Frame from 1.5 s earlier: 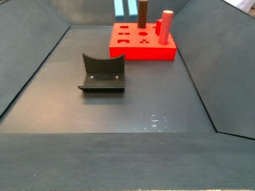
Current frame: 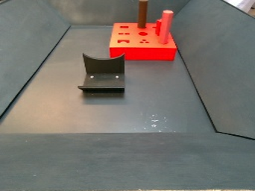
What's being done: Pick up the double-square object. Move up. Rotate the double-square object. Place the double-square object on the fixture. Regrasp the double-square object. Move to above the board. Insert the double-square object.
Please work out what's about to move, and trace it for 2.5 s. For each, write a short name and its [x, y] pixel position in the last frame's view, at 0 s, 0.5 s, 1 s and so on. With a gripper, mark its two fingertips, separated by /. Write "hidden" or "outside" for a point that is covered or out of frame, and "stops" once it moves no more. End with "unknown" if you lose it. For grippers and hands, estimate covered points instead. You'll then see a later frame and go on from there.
blue double-square object: hidden hidden [120, 10] [120, 11] [122, 13] [123, 14]
gripper: outside outside outside [116, 1]/outside [117, 4]/[128, 3] [117, 9]/[127, 8]

